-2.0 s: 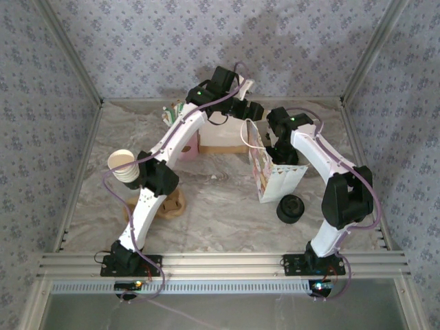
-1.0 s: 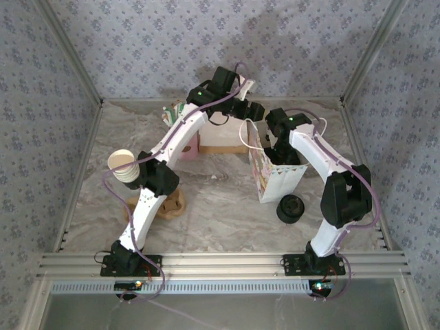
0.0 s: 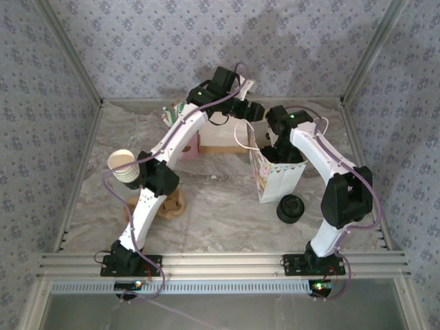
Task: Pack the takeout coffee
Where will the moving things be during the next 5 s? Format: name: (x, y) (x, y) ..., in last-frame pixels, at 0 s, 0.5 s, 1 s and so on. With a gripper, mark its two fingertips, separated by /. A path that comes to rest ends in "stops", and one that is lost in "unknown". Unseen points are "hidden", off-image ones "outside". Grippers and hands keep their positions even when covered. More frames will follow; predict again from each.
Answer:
robot's left gripper: (252, 113)/(263, 116) (252, 113)/(263, 116) (253, 113)/(265, 115) (254, 112)/(266, 115) (254, 112)/(266, 114) (254, 111)/(267, 114) (254, 112)/(271, 115) (254, 108)/(271, 112) (253, 95)/(271, 100) (256, 90)/(275, 97) (253, 100)/(275, 115)
robot's right gripper: (264, 169)/(288, 166) (265, 164)/(289, 161) (266, 160)/(291, 157) (267, 158)/(293, 155) (269, 155)/(295, 153) (270, 154)/(296, 152) (272, 153)/(298, 151) (273, 150)/(299, 149) (277, 142)/(302, 142) (282, 139)/(307, 138) (289, 151)/(316, 148)

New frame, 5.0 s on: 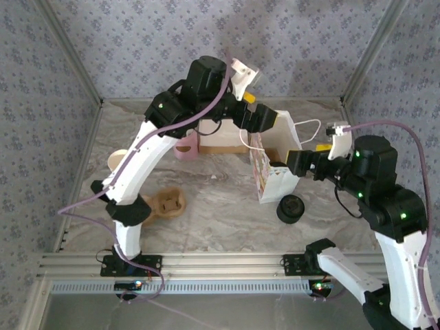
robot's left gripper: (254, 100)/(275, 114) (228, 125)/(250, 139) (198, 146)/(221, 154) (181, 163)/(206, 168) (178, 165)/(203, 169) (180, 165)/(204, 167) (174, 145)/(193, 145) (174, 131)/(184, 131) (180, 125)/(186, 125) (179, 121)/(185, 121) (181, 121)/(185, 121)
robot's right gripper: (289, 151)/(316, 148) (284, 161)/(310, 156) (271, 166)/(292, 161) (262, 182)/(282, 173) (240, 196)/(259, 183) (242, 177)/(267, 166) (262, 152)/(288, 151) (256, 148)/(276, 145) stops

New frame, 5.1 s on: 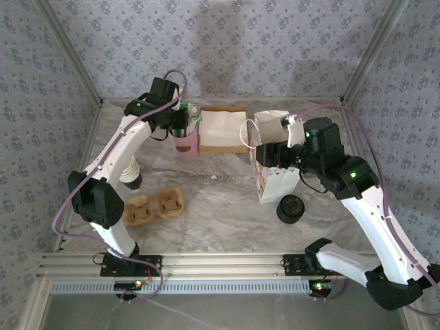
white wrapped straw: hidden hidden hidden (181, 109) (206, 102) (230, 95) (253, 103) (268, 123) (268, 140) (267, 147) (267, 150)
robot's left gripper: (182, 121)/(185, 121) (181, 120)/(181, 120) (174, 110)/(174, 110) (157, 96)/(157, 96) (160, 89)/(160, 89) (199, 74)/(199, 74) (243, 87)/(243, 87) (259, 102)/(259, 102) (269, 119)/(269, 119) (270, 127)/(270, 127) (270, 127)/(272, 128)
robot's right gripper: (257, 149)/(275, 146) (257, 150)/(275, 146) (257, 149)/(275, 146) (264, 147)/(284, 144) (288, 145)/(312, 145) (300, 148)/(324, 151) (299, 160)/(322, 163) (297, 164)/(318, 167) (293, 164)/(314, 167) stops

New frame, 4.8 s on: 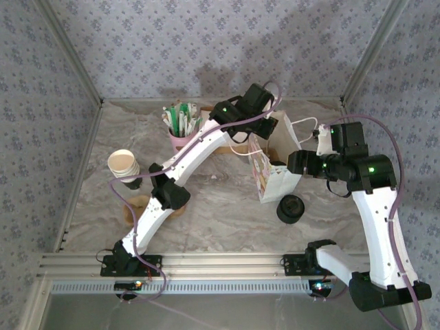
robot's left gripper: (270, 127)/(270, 127) (266, 125)/(277, 131) (265, 118)/(283, 127) (253, 99)/(278, 112) (235, 118)/(261, 134) (206, 136)/(233, 148) (199, 141)/(214, 144) (224, 110)/(234, 111) (222, 118)/(230, 117) (224, 122)/(230, 122) (220, 126)/(229, 126)
robot's right gripper: (291, 163)/(311, 166) (291, 163)/(311, 166) (291, 163)/(312, 166) (292, 160)/(313, 162) (286, 162)/(305, 159) (270, 174)/(286, 169) (251, 177)/(270, 169) (260, 158)/(283, 153) (268, 157)/(291, 155) (269, 161)/(292, 160) (271, 164)/(293, 163)

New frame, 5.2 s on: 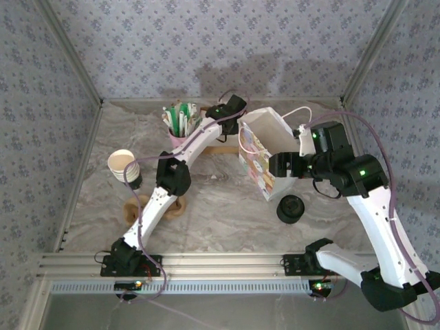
robot's left gripper: (220, 128)/(228, 128) (220, 131)/(226, 131) (223, 131)/(223, 131) (223, 129)/(224, 129) (223, 126)/(223, 126) (223, 118)/(223, 118) (219, 122)/(227, 121) (217, 133)/(229, 131) (221, 132)/(224, 132) (222, 130)/(223, 130) (223, 125)/(223, 125)

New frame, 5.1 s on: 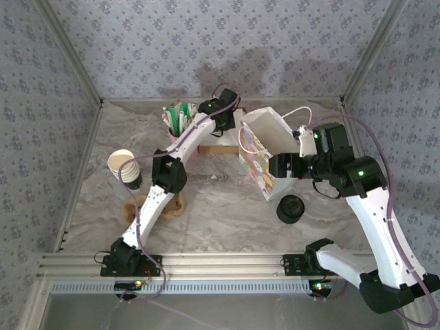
white paper napkin: (222, 127) (223, 129) (223, 129) (223, 128) (222, 128) (221, 127) (220, 124) (219, 119) (220, 105) (222, 93) (216, 113)
robot's left gripper: (223, 125)/(223, 125) (220, 126)/(226, 125) (218, 128)/(225, 126) (220, 131)/(223, 131) (221, 129)/(221, 129) (221, 125)/(221, 125) (221, 125)/(221, 125) (222, 108)/(222, 108) (224, 102)/(224, 102) (217, 87)/(217, 87) (207, 104)/(207, 104)
robot's right gripper: (271, 165)/(292, 165) (271, 166)/(292, 166) (272, 166)/(292, 166) (272, 166)/(293, 166) (272, 166)/(293, 166) (272, 166)/(293, 166) (272, 166)/(293, 166) (272, 166)/(292, 165) (269, 156)/(288, 154) (258, 130)/(275, 124) (236, 125)/(253, 110)

